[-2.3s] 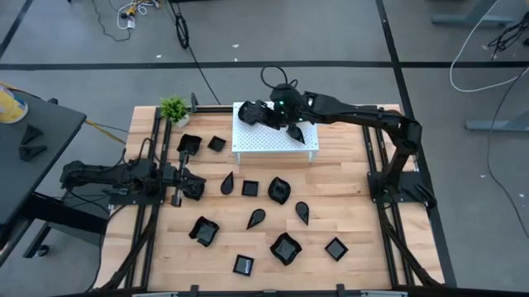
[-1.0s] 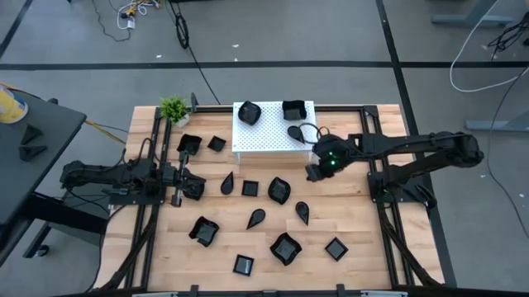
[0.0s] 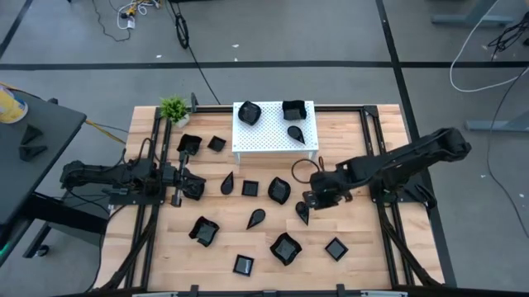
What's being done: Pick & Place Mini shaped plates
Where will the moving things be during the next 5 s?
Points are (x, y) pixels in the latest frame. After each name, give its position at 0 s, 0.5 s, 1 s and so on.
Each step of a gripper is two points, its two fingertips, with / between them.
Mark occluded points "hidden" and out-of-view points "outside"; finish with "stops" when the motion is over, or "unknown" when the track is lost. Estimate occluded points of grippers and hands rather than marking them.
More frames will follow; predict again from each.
robot's right gripper: (314, 210)/(317, 209) (307, 218)/(312, 218) (303, 214)/(311, 215) (300, 216)/(308, 217) (300, 218)/(308, 219) (303, 218)/(311, 219) (304, 217)/(312, 218) (302, 216)/(310, 217) stops

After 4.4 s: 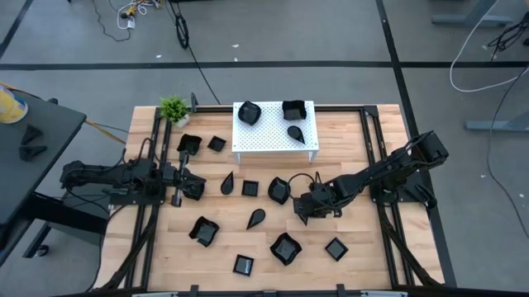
black teardrop dish: (301, 212) (300, 211) (298, 205) (293, 185) (290, 163) (295, 138) (299, 125) (297, 127) stops
robot's right gripper: (305, 217)/(307, 217) (306, 217)/(306, 217) (304, 213)/(304, 213) (298, 194)/(298, 194) (295, 167)/(295, 167) (299, 142)/(299, 142) (304, 131)/(304, 131) (303, 132)/(303, 132) stops

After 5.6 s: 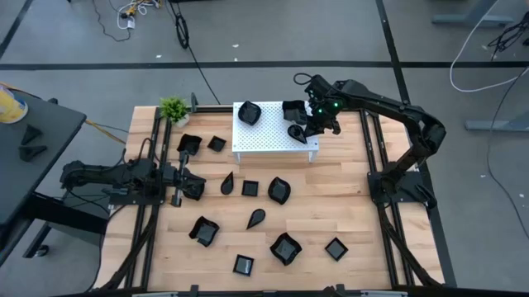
robot's right gripper: (303, 137)/(303, 137) (302, 136)/(303, 136) (301, 135)/(306, 136) (303, 140)/(308, 140) (304, 154)/(308, 153) (322, 179)/(325, 177) (323, 197)/(324, 193) (321, 224)/(321, 219) (334, 248)/(331, 242) (354, 256)/(347, 249) (352, 255)/(349, 245)

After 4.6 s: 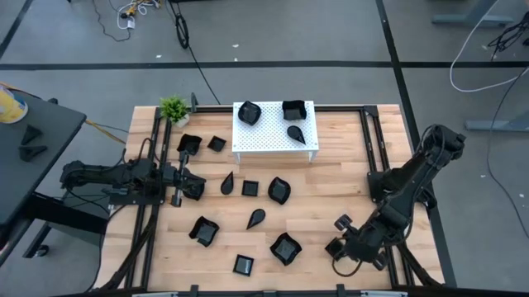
robot's right gripper: (354, 256)/(346, 248) (351, 253)/(350, 244) (339, 247)/(340, 239) (338, 247)/(340, 238) (340, 240)/(343, 232) (340, 240)/(343, 231) (338, 247)/(340, 238) (338, 247)/(340, 238) (339, 247)/(341, 241) (340, 245)/(340, 244) (331, 244)/(331, 244)

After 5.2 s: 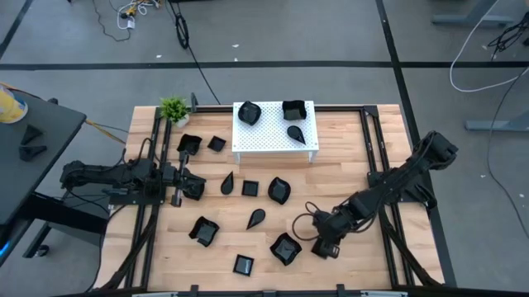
black square plate: (322, 248) (292, 229) (273, 197) (267, 170) (260, 143) (260, 137) stops
robot's right gripper: (325, 243)/(325, 243) (297, 225)/(297, 225) (280, 194)/(280, 194) (274, 165)/(274, 165) (267, 142)/(267, 142) (264, 138)/(264, 138) (267, 132)/(268, 133) (262, 139)/(262, 139) stops

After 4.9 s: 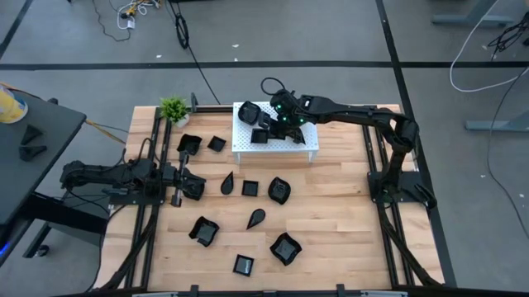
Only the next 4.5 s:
robot's right gripper: (265, 137)/(265, 137) (265, 137)/(266, 138) (264, 138)/(266, 139) (262, 145)/(264, 146) (274, 158)/(276, 158) (298, 179)/(300, 178) (299, 187)/(302, 187) (288, 195)/(291, 196) (285, 197)/(291, 198) (282, 195)/(290, 197)

